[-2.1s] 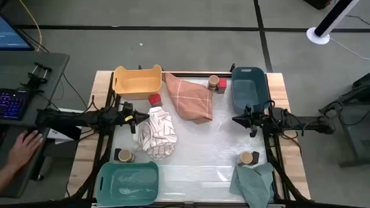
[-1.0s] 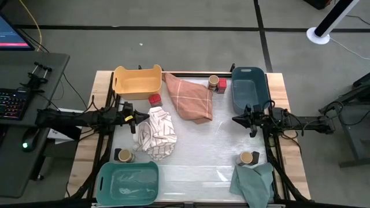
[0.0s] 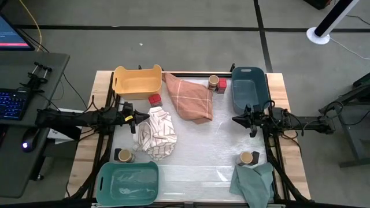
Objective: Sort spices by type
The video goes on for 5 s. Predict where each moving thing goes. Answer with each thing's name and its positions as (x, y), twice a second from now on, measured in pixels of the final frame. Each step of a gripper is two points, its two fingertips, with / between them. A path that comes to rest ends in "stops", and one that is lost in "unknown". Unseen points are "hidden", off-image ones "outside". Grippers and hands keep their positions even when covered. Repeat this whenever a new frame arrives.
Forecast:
robot's right gripper: (232, 119)/(232, 119) (232, 119)/(232, 119) (232, 119)/(232, 119) (249, 90)/(249, 90) (220, 77)/(220, 77) (207, 73)/(214, 71) (209, 78)/(221, 75) (208, 77)/(220, 75) (209, 81)/(221, 78) (207, 82)/(220, 80) (209, 82)/(218, 80)

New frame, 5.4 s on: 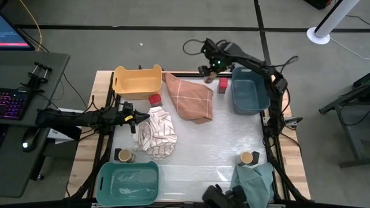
spice jar with tan lid: (210, 77) (227, 79) (240, 81) (239, 81) (238, 82) (237, 82) hidden hidden hidden (238, 80) (238, 80)
robot's right gripper: (206, 74)/(215, 71) (234, 69)/(244, 66) (236, 77)/(246, 77) (235, 77)/(244, 78) (235, 77)/(245, 78) (232, 77)/(242, 77) (232, 76)/(244, 76) (233, 63)/(245, 62) (222, 98)/(232, 90) (237, 150)/(246, 139) (246, 164)/(245, 147)

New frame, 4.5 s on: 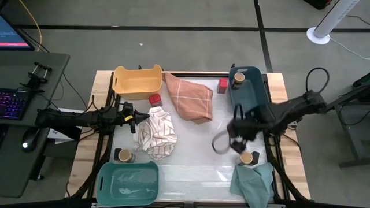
spice jar with tan lid: (245, 158) hidden hidden hidden hidden hidden (253, 72) (251, 75) (248, 78) (246, 81) (243, 80)
robot's right gripper: (237, 150)/(246, 139) (246, 164)/(245, 147) (249, 167)/(250, 151) (245, 165)/(246, 150) (243, 164)/(245, 152) (227, 122)/(235, 114) (242, 71)/(253, 70) (245, 71)/(255, 68) (242, 75)/(252, 73) (240, 78)/(250, 77) (237, 75)/(246, 75)

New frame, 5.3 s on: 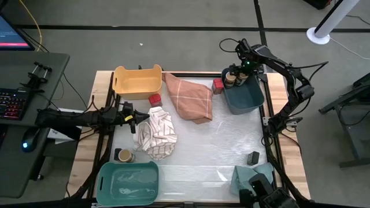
robot's left gripper: (150, 116)/(150, 116) (150, 116)/(150, 116) (150, 116)/(150, 116) (150, 116)/(150, 116) (150, 116)/(150, 116) (150, 116)/(150, 116) (150, 116)/(150, 116) (150, 116)/(150, 116) (150, 116)/(150, 116) (150, 116)/(150, 116) (147, 107)/(147, 108)
robot's right gripper: (237, 76)/(247, 75) (235, 75)/(247, 74) (235, 70)/(248, 69) (256, 75)/(256, 74) (263, 89)/(263, 89) (263, 91)/(263, 91) (260, 95)/(260, 95) (262, 92)/(262, 92) (244, 69)/(244, 69) (209, 81)/(209, 81) (200, 90)/(200, 90)

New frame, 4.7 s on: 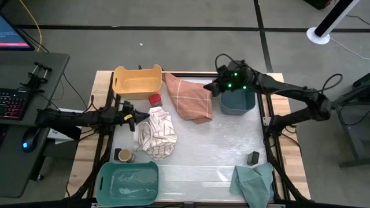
robot's left gripper: (150, 115)/(150, 115) (147, 110)/(146, 111) (137, 132)/(135, 142) (127, 152)/(127, 164) (123, 153)/(122, 165) (123, 152)/(121, 164) (122, 146)/(120, 162) (124, 145)/(125, 161) (125, 148)/(125, 163) (125, 147)/(125, 162) (127, 147)/(127, 157)
robot's right gripper: (203, 87)/(203, 87) (200, 90)/(200, 90) (204, 101)/(204, 101) (208, 106)/(208, 106) stops

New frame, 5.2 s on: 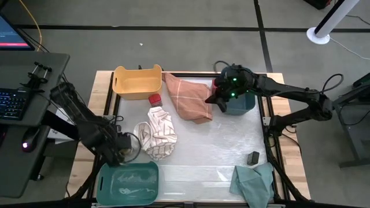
spice jar with tan lid: (127, 151) (161, 140) (189, 131) (192, 132) (192, 132) (192, 132) hidden hidden hidden hidden (230, 88)
robot's left gripper: (124, 142)/(124, 152) (154, 117)/(155, 127) (185, 124)/(185, 133) (191, 122)/(190, 136) (170, 111)/(172, 126) (150, 104)/(154, 114) (149, 103)/(153, 114) (149, 104)/(152, 117) (150, 103)/(152, 115) (153, 103)/(155, 112) (152, 101)/(155, 110)
robot's right gripper: (205, 102)/(205, 102) (213, 91)/(213, 91) (211, 99)/(211, 99) (211, 104)/(211, 104) (206, 108)/(206, 106) (191, 140)/(189, 126) (191, 138)/(189, 123) (191, 139)/(190, 124) (189, 128)/(189, 118) (219, 88)/(226, 80) (229, 84)/(238, 82)

